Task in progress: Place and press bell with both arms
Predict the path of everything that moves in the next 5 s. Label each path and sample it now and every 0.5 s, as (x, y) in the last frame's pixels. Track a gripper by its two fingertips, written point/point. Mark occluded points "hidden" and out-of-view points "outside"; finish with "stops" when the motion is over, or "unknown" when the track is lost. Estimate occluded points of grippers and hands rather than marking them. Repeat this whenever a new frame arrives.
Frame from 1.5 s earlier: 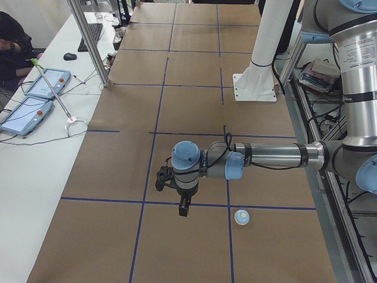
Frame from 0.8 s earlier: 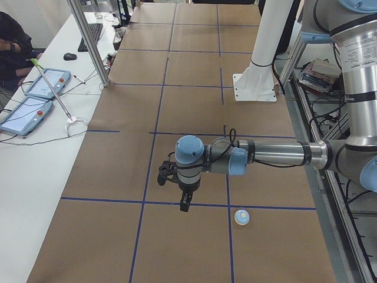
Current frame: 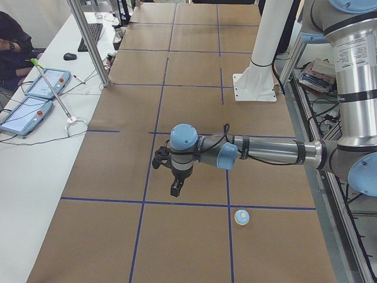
small blue and white bell: (242, 217) (242, 217) (242, 217) (242, 217) (242, 217) (242, 217) (229, 206) (210, 190) (188, 165) (178, 133) (175, 98)
right gripper: (174, 196)/(176, 193) (196, 209)/(197, 205) (217, 222)/(218, 217) (232, 229)/(233, 224) (234, 228)/(236, 222) (236, 226)/(238, 220) (225, 215)/(228, 208) (207, 199)/(210, 192) (185, 172)/(187, 166) (176, 139)/(178, 134) (174, 102)/(175, 99)

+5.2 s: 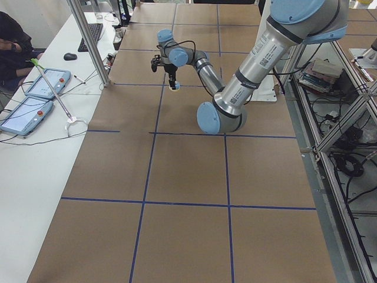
right gripper: (173, 90)/(174, 87) (174, 84)/(175, 82) (174, 82)/(174, 80) (169, 87)/(170, 84) (165, 91)/(165, 89) (161, 106)/(161, 103) (159, 140)/(160, 138) (156, 175)/(158, 172) (157, 187)/(159, 185) (160, 189)/(162, 187) (162, 190)/(164, 188)
left gripper: outside outside outside outside outside outside outside (178, 41)/(178, 40) (175, 52)/(176, 51) (171, 70)/(171, 68) (168, 81)/(169, 80)

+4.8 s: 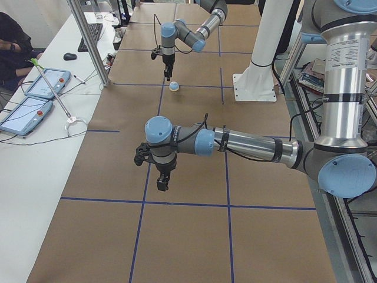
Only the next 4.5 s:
right gripper: (162, 190)/(164, 188) (162, 190)/(164, 188) (162, 190)/(164, 188) (163, 192)/(165, 190) (169, 198)/(171, 195) (174, 203)/(176, 200) (177, 205)/(178, 203) (179, 207)/(180, 204) (181, 208)/(181, 205) (183, 209)/(183, 206)
left gripper: (168, 81)/(168, 80) (169, 81)/(170, 79) (171, 81)/(171, 79) (171, 73)/(171, 72) (170, 51)/(170, 50) (168, 29)/(168, 27) (174, 17)/(174, 16) (183, 11)/(184, 10) (193, 5)/(193, 4) (194, 5)/(194, 4)

